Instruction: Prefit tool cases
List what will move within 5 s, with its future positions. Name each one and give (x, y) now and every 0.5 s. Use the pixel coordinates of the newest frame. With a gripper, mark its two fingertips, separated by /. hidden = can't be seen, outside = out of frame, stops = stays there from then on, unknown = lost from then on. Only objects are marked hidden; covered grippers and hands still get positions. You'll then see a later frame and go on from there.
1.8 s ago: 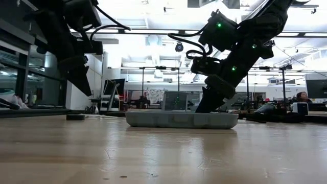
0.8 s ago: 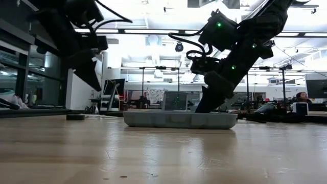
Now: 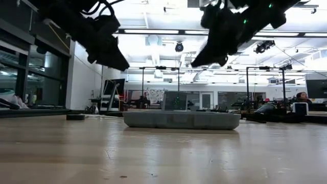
gray plastic tool case: (181, 120) (181, 120) (181, 120) (174, 120) (166, 120) (162, 120) stops
robot's left gripper: (126, 69)/(130, 66) (130, 64)/(133, 61) (131, 67)/(134, 64) (148, 90)/(148, 89) (151, 88)/(150, 86) (143, 96)/(139, 96) (143, 119)/(140, 122) (139, 123)/(138, 124) (146, 96)/(146, 96) (133, 70)/(133, 70) (142, 94)/(142, 94)
robot's right gripper: (192, 65)/(192, 65) (199, 43)/(199, 43) (214, 69)/(214, 69) (222, 110)/(222, 110) (215, 126)/(215, 126) (211, 125)/(211, 125) (209, 124)/(209, 124) (206, 122)/(206, 122) (202, 87)/(202, 87) (209, 83)/(209, 83) (199, 94)/(199, 94)

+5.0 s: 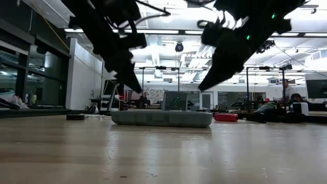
gray plastic tool case: (161, 119) (154, 118) (157, 118) (164, 118) (170, 118) (176, 118) (181, 118) (181, 118) (177, 118) (176, 118) (182, 118)
red-handled hammer: hidden (152, 112) (156, 112) (160, 112) (163, 112) (167, 112) (170, 112) (170, 112) hidden hidden hidden
red tape measure: (226, 118) (226, 118) (227, 118) (228, 118) (232, 118) (238, 118) (245, 118) stops
robot's left gripper: (142, 92)/(142, 92) (145, 101)/(145, 101) (141, 106)/(138, 111) (142, 114)/(140, 123) (146, 119)/(145, 125) (149, 119)/(149, 119) (152, 110)/(152, 110) (138, 117)/(138, 117) (129, 125)/(129, 125) (128, 121)/(128, 121) (146, 105)/(146, 105)
robot's right gripper: (200, 90)/(200, 90) (196, 124)/(196, 124) (196, 123)/(196, 123) (196, 124)/(196, 124) (196, 124)/(196, 124) (195, 122)/(195, 122) (196, 122)/(196, 122) (197, 123)/(197, 123) (200, 124)/(200, 124) (202, 124)/(202, 124) (203, 114)/(203, 114)

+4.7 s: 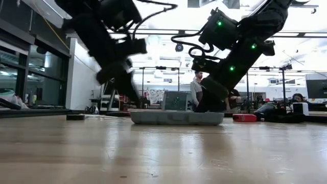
gray plastic tool case: (177, 118) (186, 118) (186, 118) (186, 118) (180, 118) (174, 118) (172, 118) (173, 117) (175, 117) stops
red-handled hammer: hidden hidden hidden hidden hidden (172, 112) (171, 112) (171, 112) (171, 109) (168, 99) (147, 84)
robot's left gripper: (141, 102)/(141, 102) (146, 105)/(146, 105) (150, 102)/(150, 102) (152, 100)/(152, 100) (153, 98)/(153, 98) (152, 107)/(151, 112) (148, 112)/(147, 122) (149, 122)/(149, 127) (151, 127)/(152, 129) (154, 107)/(155, 108) (142, 78)/(143, 79)
robot's right gripper: (201, 123)/(201, 123) (204, 111)/(204, 111) (208, 111)/(208, 111) (213, 100)/(213, 100) (210, 123)/(210, 123) (207, 122)/(207, 122) (208, 123)/(208, 123) (207, 122)/(207, 122) (207, 118)/(207, 118) (209, 91)/(209, 91) (215, 79)/(215, 79)

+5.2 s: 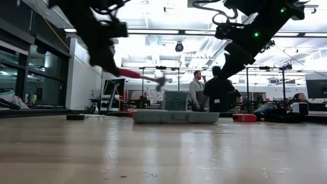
red-handled hammer: (134, 76) (103, 89) (72, 102) (41, 116) stops
black tape roll: (76, 117) (72, 118) (68, 118) (65, 119) stops
robot's left gripper: (120, 73)/(120, 74) (60, 81)/(60, 83) (30, 97)/(31, 99) (30, 99)/(32, 103) (32, 98)/(34, 103) (111, 86)/(115, 85) (148, 95)/(149, 94) (161, 103)/(162, 102) stops
robot's right gripper: (217, 81)/(217, 81) (217, 81)/(217, 81) (217, 80)/(217, 80) (217, 80)/(217, 80) (217, 80)/(217, 80) (208, 74)/(208, 74) (193, 92)/(193, 92) (202, 113)/(202, 113) (205, 114)/(205, 114) (206, 115)/(206, 115) (204, 112)/(204, 112)

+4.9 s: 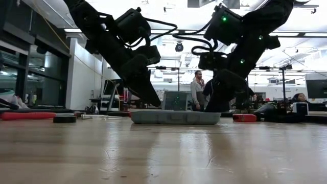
gray plastic tool case: (175, 118) (176, 118) (169, 118) (169, 118) (169, 117) (170, 117) (173, 117) stops
red-handled screwdriver: hidden hidden (161, 109) (160, 109) (161, 108) (144, 106) (115, 104) (87, 102) (87, 106) (87, 110) (84, 109)
robot's left gripper: (159, 105)/(160, 104) (159, 105)/(160, 103) (162, 102)/(163, 100) (147, 113)/(147, 114) (147, 113)/(147, 113) (144, 87)/(144, 87) (91, 85)/(91, 86) (70, 97)/(70, 100) (67, 98)/(68, 102) (76, 104)/(75, 105) (88, 95)/(89, 98)
robot's right gripper: (205, 113)/(205, 113) (206, 114)/(206, 114) (206, 126)/(206, 126) (205, 126)/(205, 126) (205, 126)/(205, 126) (205, 127)/(205, 127) stops

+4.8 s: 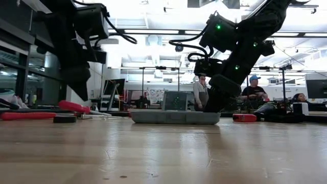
robot's left gripper: (87, 96)/(88, 99) (78, 97)/(80, 100) (75, 92)/(77, 96) (114, 89)/(117, 90) (131, 95)/(134, 95) (139, 112)/(141, 113) (137, 112)/(137, 111) (148, 101)/(148, 99) (147, 75)/(147, 72) (145, 75)/(145, 73) (147, 95)/(147, 94)
robot's right gripper: (207, 128)/(207, 128) (207, 128)/(207, 128) (207, 127)/(207, 127) (200, 124)/(200, 124) (192, 117)/(192, 117) (193, 118)/(193, 118) (190, 92)/(190, 92) (193, 85)/(193, 85) (207, 62)/(207, 62) (210, 66)/(210, 66) (202, 97)/(202, 97)

